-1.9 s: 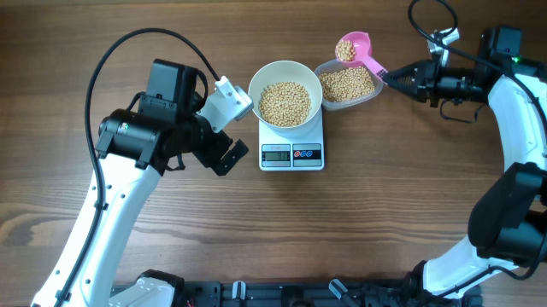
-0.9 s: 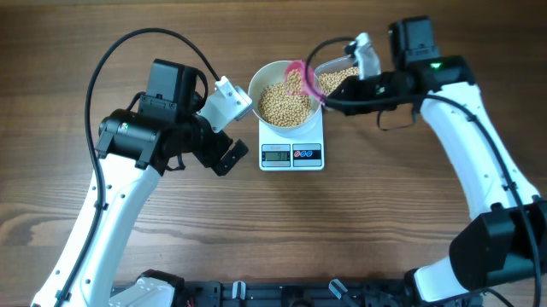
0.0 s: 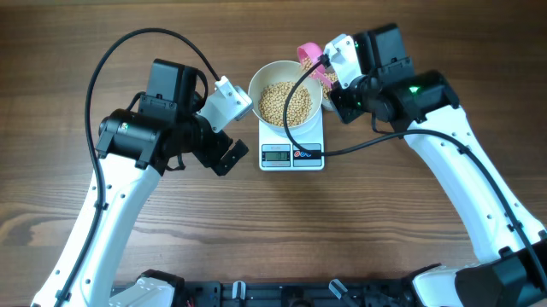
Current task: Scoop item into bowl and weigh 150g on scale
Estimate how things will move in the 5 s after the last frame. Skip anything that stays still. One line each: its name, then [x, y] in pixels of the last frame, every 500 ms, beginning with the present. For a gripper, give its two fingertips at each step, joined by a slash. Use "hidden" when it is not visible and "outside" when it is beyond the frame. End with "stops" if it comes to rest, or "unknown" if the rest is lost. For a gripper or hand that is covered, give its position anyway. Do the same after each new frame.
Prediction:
pink scoop: [314, 62] [306, 65] [299, 68] [326, 61] [350, 59] [358, 68] [368, 73] [379, 74] [377, 74] [371, 76] [373, 78]
clear plastic container of beans: [345, 82] [345, 82] [345, 82] [345, 82] [345, 82] [346, 81] [355, 79] [369, 77] [375, 76] stops
robot's right gripper: [338, 91]/[338, 91] [330, 95]/[331, 95] [327, 95]/[328, 94] [361, 82]/[361, 82] [359, 86]/[360, 86] [369, 92]/[369, 92] [380, 96]/[380, 96] [397, 101]/[397, 101] [381, 103]/[381, 103] [374, 100]/[374, 100] [381, 101]/[381, 101]

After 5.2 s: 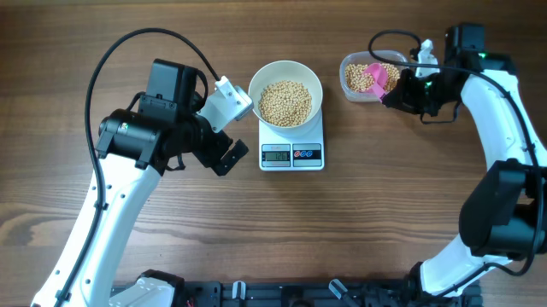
pink scoop: [376, 78] [382, 70] [374, 57] [337, 54] [304, 73] [301, 75] [299, 76] [298, 78] stops
robot's right gripper: [386, 101]/[386, 101] [396, 91]/[396, 92] [391, 87]/[391, 87] [366, 80]/[366, 80] [332, 103]/[333, 102] [328, 101]/[328, 101] [327, 103]/[328, 102] [322, 106]/[323, 106] [324, 106]/[324, 106] [326, 105]/[327, 105] [330, 104]/[330, 104]

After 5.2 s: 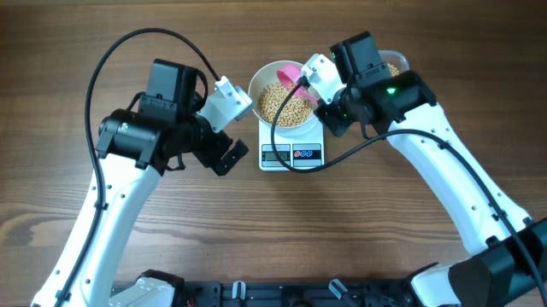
pink scoop: [294, 80] [295, 79] [296, 79] [296, 77] [289, 77] [326, 60] [381, 42] [384, 53] [380, 64] [376, 73] [369, 75]
robot's right gripper: [326, 106]/[326, 105] [326, 106]/[326, 105] [327, 104]/[327, 104] [332, 101]/[332, 100] [323, 102]/[323, 101] [340, 92]/[340, 92] [403, 71]/[404, 71] [397, 83]/[397, 83] [383, 92]/[383, 92] [389, 97]/[389, 97] [378, 101]/[379, 101]

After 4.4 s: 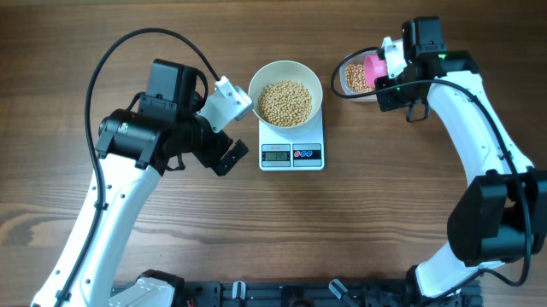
pink scoop: [377, 72] [370, 74] [367, 76] [373, 77] [374, 76] [367, 71] [353, 58] [339, 45] [313, 61] [311, 71] [310, 71]
robot's right gripper: [388, 96]/[388, 96] [380, 101]/[381, 101] [371, 101]/[371, 101] [385, 99]/[385, 99] [392, 99]/[392, 99] [385, 94]/[386, 94] [382, 87]/[382, 87] [380, 70]/[380, 70] [340, 93]/[341, 93] [339, 101]/[339, 101] [338, 100]/[338, 100]

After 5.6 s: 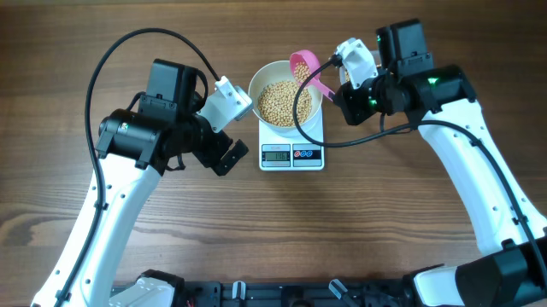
pink scoop: [308, 71] [307, 72] [307, 72] [307, 72] [306, 73] [305, 73] [305, 72] [308, 70] [324, 61] [358, 54] [392, 47]
robot's right gripper: [336, 99]/[336, 99] [335, 100]/[335, 100] [337, 100]/[337, 99] [334, 101]/[334, 101] [336, 100]/[336, 100] [333, 101]/[333, 101] [333, 101]/[333, 101] [330, 101]/[330, 100] [348, 90]/[348, 90] [377, 81]/[377, 81] [407, 80]/[408, 80]

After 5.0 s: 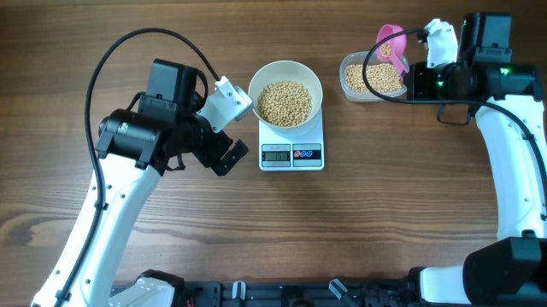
pink scoop: [392, 47] [399, 52] [389, 53] [361, 48] [315, 51] [298, 74] [301, 82] [300, 85] [299, 88] [297, 92] [294, 96]
robot's left gripper: [215, 116]/[245, 151] [215, 116]/[245, 151] [215, 116]/[245, 151] [215, 116]/[245, 151] [215, 116]/[245, 151] [215, 116]/[245, 151] [215, 116]/[245, 151] [215, 116]/[245, 151] [215, 116]/[245, 151] [215, 115]/[246, 150] [211, 102]/[244, 131]
robot's right gripper: [407, 80]/[408, 80] [414, 82]/[414, 82] [408, 82]/[409, 82] [383, 73]/[383, 73] [335, 80]/[336, 80] [327, 106]/[327, 106] [328, 105]/[328, 105] [320, 113]/[320, 113] [325, 110]/[325, 110] [321, 113]/[322, 113] [317, 118]/[317, 118]

